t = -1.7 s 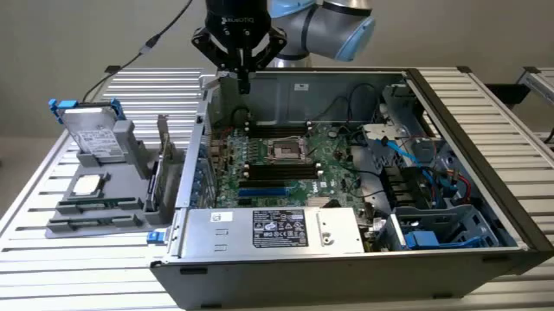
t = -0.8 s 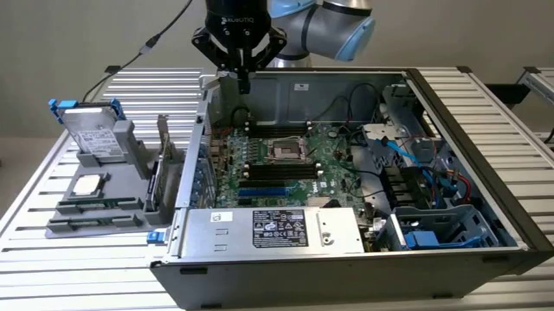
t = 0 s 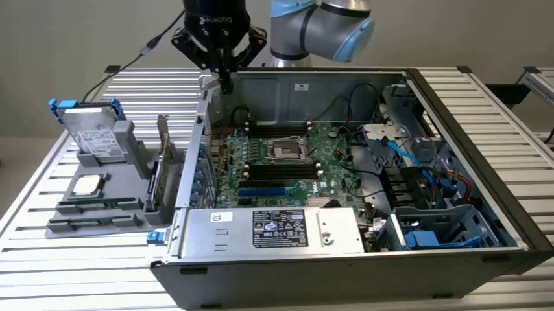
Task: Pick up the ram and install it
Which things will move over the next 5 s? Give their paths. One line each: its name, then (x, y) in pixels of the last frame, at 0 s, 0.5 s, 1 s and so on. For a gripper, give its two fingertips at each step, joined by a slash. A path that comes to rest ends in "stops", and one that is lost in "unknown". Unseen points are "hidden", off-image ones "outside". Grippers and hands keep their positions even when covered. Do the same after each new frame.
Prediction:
gripper: (229, 90)/(229, 90) (215, 90)/(215, 90) (201, 90)/(200, 90) (186, 90)/(186, 90) (171, 90)/(170, 90) (155, 90)/(155, 90) (140, 90)/(140, 90) (125, 90)/(125, 90) (110, 91)/(110, 91) (95, 93)/(95, 93) (80, 95)/(80, 95)

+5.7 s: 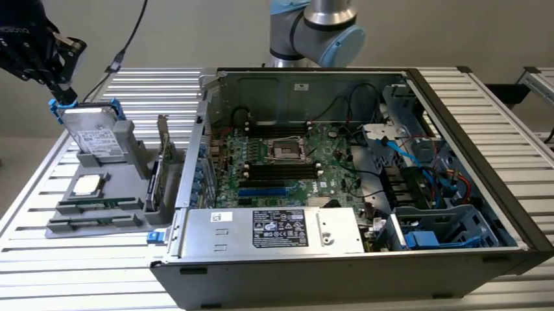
gripper: (69, 100)/(69, 100) (62, 103)/(62, 103) (57, 107)/(57, 107) (54, 109)/(54, 109) (50, 112)/(50, 112) (49, 112)/(49, 112) stops

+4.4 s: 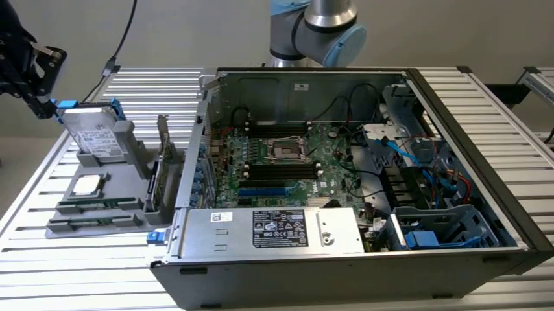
gripper: (47, 113)/(47, 113) (46, 113)/(46, 113) (45, 113)/(45, 113) (44, 114)/(43, 114) (42, 114)/(42, 114) (41, 114)/(41, 114) (40, 115)/(40, 115) (39, 115)/(39, 115) stops

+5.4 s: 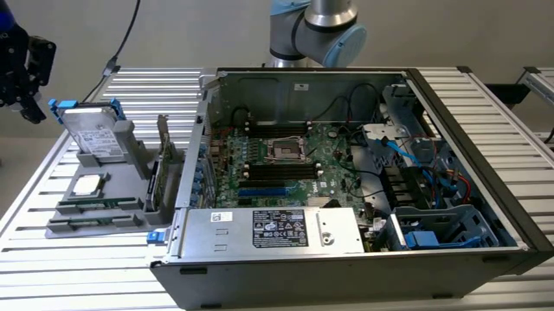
gripper: (35, 118)/(35, 118) (36, 119)/(36, 119) (42, 119)/(42, 119) (44, 119)/(44, 119) (43, 119)/(43, 120) (43, 120)/(43, 120) (43, 120)/(43, 120) (43, 120)/(43, 120) (43, 120)/(42, 120) (46, 115)/(39, 125) (48, 110)/(36, 129)

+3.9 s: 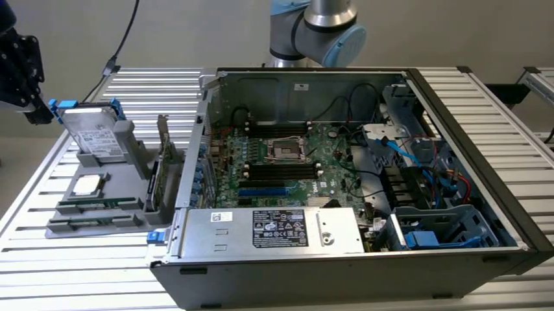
gripper: (43, 120)/(43, 120) (45, 117)/(40, 124) (47, 112)/(37, 128) (48, 111)/(36, 130) (48, 116)/(36, 135) (48, 123)/(37, 142) (49, 130)/(38, 150) (50, 138)/(39, 158) (51, 147)/(40, 167) (53, 152)/(42, 173) (56, 157)/(46, 178)

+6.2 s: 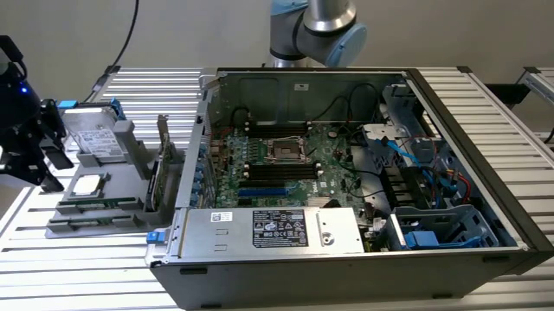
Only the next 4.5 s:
gripper: (64, 168)/(55, 189) (68, 173)/(58, 193) (71, 176)/(62, 197) (74, 180)/(65, 200) (76, 184)/(68, 204) (78, 188)/(70, 208) (81, 192)/(73, 212) (84, 197)/(76, 217) (88, 201)/(81, 221) (92, 204)/(85, 224)

